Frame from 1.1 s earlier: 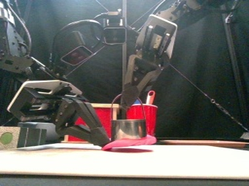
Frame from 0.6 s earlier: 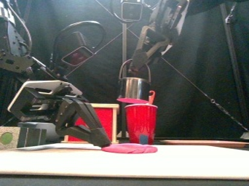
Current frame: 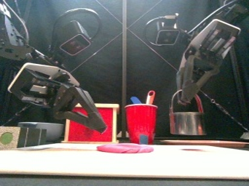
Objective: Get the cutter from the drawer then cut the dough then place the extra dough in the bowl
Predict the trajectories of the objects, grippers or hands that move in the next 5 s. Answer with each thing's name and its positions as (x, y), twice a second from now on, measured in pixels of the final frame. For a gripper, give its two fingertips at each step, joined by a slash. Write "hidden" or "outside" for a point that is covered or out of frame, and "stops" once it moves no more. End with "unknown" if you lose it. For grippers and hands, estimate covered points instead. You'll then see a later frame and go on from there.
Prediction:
round metal cutter with handle: (188, 115) (199, 125) (199, 129) stops
pink dough ring: (125, 148) (125, 148) (125, 148) (125, 148) (125, 148) (125, 148) (125, 148) (125, 148) (126, 148) (118, 133) (107, 113)
robot's left gripper: (100, 113)/(94, 114) (101, 109)/(96, 109) (103, 110)/(99, 110) (111, 110)/(105, 110) (115, 120)/(108, 120) (120, 123)/(113, 123) (121, 130)/(116, 130) (120, 132)/(113, 133) (118, 132)/(111, 133) (118, 132)/(112, 133) (124, 93)/(119, 90)
robot's right gripper: (183, 92)/(178, 97) (194, 101)/(188, 107) (194, 93)/(182, 105) (165, 74)/(158, 88) (158, 80)/(151, 93) (165, 91)/(158, 102) (169, 87)/(163, 98) (171, 89)/(164, 100) stops

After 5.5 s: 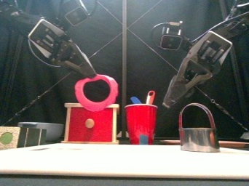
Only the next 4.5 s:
pink dough ring: (96, 93) (80, 72) (63, 84) (49, 98) (42, 112) (45, 115) (44, 116) hidden hidden hidden
robot's left gripper: (96, 69)/(89, 64) (73, 47)/(68, 42) (60, 65)/(58, 62) (49, 78)/(46, 76) (43, 96)/(40, 96) (43, 100)/(44, 96) (39, 105)/(46, 95) (37, 107)/(43, 98) (52, 87)/(50, 78) (61, 72)/(53, 64)
robot's right gripper: (173, 91)/(166, 102) (173, 92)/(166, 102) (179, 97)/(170, 106) (178, 96)/(170, 106) (178, 96)/(170, 106) (178, 96)/(170, 106) (177, 96)/(169, 106) (175, 93)/(167, 104) (160, 78)/(154, 88) (154, 65)/(149, 77)

